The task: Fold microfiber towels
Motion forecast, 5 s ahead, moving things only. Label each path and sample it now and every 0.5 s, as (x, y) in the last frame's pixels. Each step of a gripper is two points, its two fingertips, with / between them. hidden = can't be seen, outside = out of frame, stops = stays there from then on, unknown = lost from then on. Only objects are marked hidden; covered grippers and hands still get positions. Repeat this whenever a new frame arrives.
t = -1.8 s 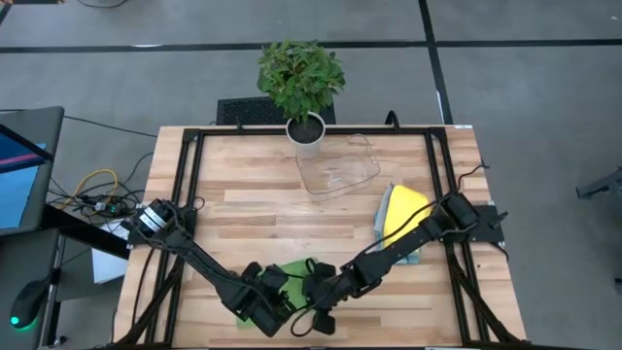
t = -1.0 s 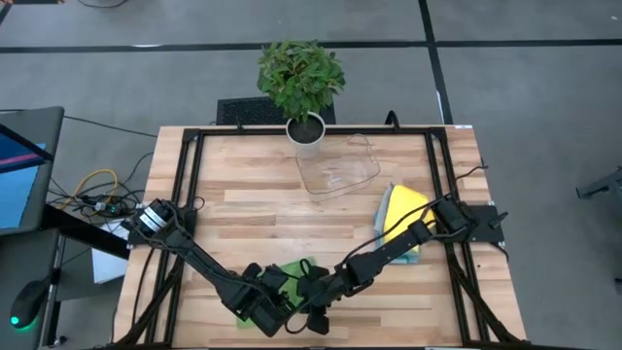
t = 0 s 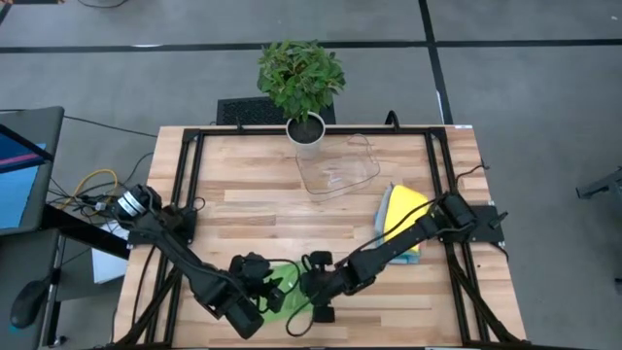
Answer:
robot's left gripper: (274, 271)/(282, 278) (272, 274)/(281, 281) (273, 280)/(280, 288) (287, 272)/(292, 285) (288, 278)/(292, 291) (290, 274)/(294, 285) (284, 282)/(284, 282) (284, 281)/(284, 281) (282, 281)/(283, 282) (279, 283)/(279, 283) (267, 274)/(271, 282)
robot's right gripper: (305, 294)/(305, 284) (292, 281)/(292, 272) (309, 291)/(308, 281) (321, 293)/(321, 284) (323, 290)/(324, 281) (326, 289)/(327, 280) (324, 290)/(324, 282) (314, 301)/(314, 293) (313, 305)/(313, 298) (318, 310)/(318, 302) (318, 310)/(319, 303)

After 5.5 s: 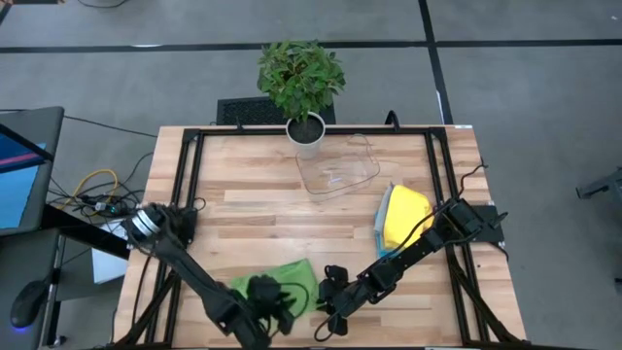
robot's left gripper: (291, 291)/(297, 296) (299, 316)/(299, 316) (295, 312)/(295, 313) (294, 313)/(295, 313) (289, 286)/(290, 286) (282, 275)/(283, 276) (287, 276)/(288, 276) (282, 264)/(282, 264) (298, 312)/(298, 312) (271, 310)/(271, 310) (287, 290)/(287, 290)
robot's right gripper: (318, 311)/(319, 303) (319, 313)/(319, 305) (304, 300)/(304, 293) (301, 283)/(301, 280) (300, 282)/(300, 280) (302, 287)/(302, 286) (304, 310)/(304, 309) (308, 315)/(308, 314) (308, 314)/(308, 313) (307, 313)/(307, 311) (301, 310)/(301, 309)

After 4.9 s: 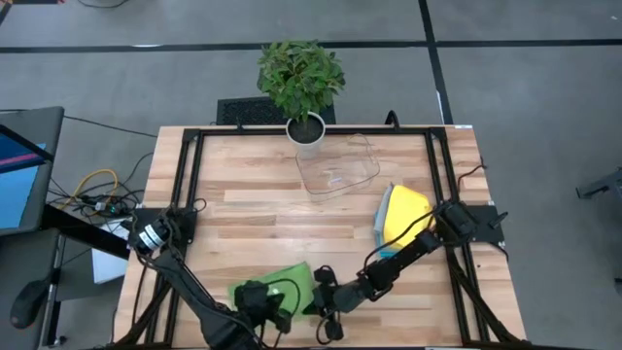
robot's left gripper: (284, 294)/(284, 294) (291, 284)/(291, 284) (285, 281)/(285, 281) (271, 301)/(271, 301) (223, 338)/(226, 339) (240, 323)/(245, 333) (227, 322)/(232, 332) (232, 319)/(236, 328) (241, 321)/(241, 322) stops
robot's right gripper: (303, 313)/(303, 312) (300, 281)/(301, 279) (305, 273)/(305, 271) (311, 299)/(310, 298) (313, 303)/(312, 298) (312, 301)/(311, 296) (309, 294)/(309, 290) (309, 293)/(309, 288) (309, 309)/(309, 305) (297, 320)/(296, 318) (292, 316)/(291, 314)

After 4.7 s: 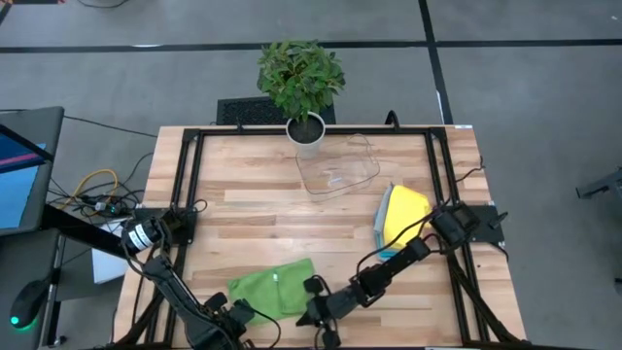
green microfiber towel: (275, 293) (275, 293) (279, 292) (283, 291) (288, 290) (295, 289) stops
robot's left gripper: (244, 320)/(244, 321) (245, 319)/(245, 320) (244, 320)/(244, 321) (252, 317)/(253, 318) (305, 298)/(305, 299) (314, 306)/(314, 307) (313, 318)/(314, 320) (316, 306)/(318, 309) (319, 284)/(320, 286) (280, 266)/(281, 267) (263, 281)/(264, 282)
robot's right gripper: (298, 325)/(298, 325) (289, 313)/(289, 312) (292, 312)/(292, 311) (298, 315)/(297, 314) (327, 289)/(327, 287) (336, 293)/(336, 291) (337, 294)/(337, 292) (337, 295)/(337, 293) (337, 297)/(337, 294) (305, 302)/(305, 290) (293, 309)/(293, 298)

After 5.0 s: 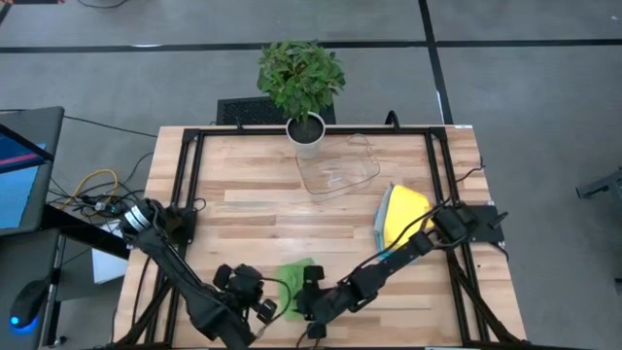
robot's left gripper: (263, 281)/(264, 282) (260, 261)/(261, 262) (241, 230)/(241, 231) (238, 229)/(239, 230) (244, 232)/(244, 233) (269, 264)/(269, 265) (271, 261)/(272, 263) (272, 271)/(281, 273) (284, 291)/(293, 292) (288, 287)/(296, 287) (293, 280)/(293, 280)
robot's right gripper: (293, 309)/(293, 298) (296, 303)/(296, 292) (286, 297)/(287, 286) (290, 289)/(291, 282) (295, 279)/(295, 277) (308, 277)/(308, 274) (316, 274)/(321, 261) (320, 291)/(330, 277) (317, 288)/(328, 277) (313, 285)/(323, 277) (317, 279)/(318, 279)

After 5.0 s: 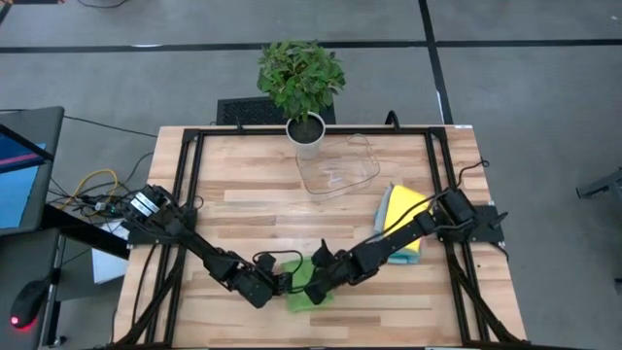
green microfiber towel: (306, 283) (332, 259) (358, 235) (382, 216) (400, 217) stops
robot's left gripper: (293, 280)/(293, 280) (293, 272)/(293, 272) (330, 244)/(330, 244) (374, 212)/(374, 212) (394, 222)/(394, 222) (392, 224)/(392, 224) (388, 210)/(392, 211) (383, 220)/(387, 222) (371, 260)/(374, 264) (377, 251)/(384, 258) (373, 248)/(380, 256)
robot's right gripper: (317, 279)/(318, 279) (317, 277)/(318, 276) (341, 251)/(342, 250) (397, 218)/(397, 217) (415, 218)/(421, 215) (416, 215)/(431, 209) (401, 214)/(414, 207) (404, 222)/(419, 216) stops

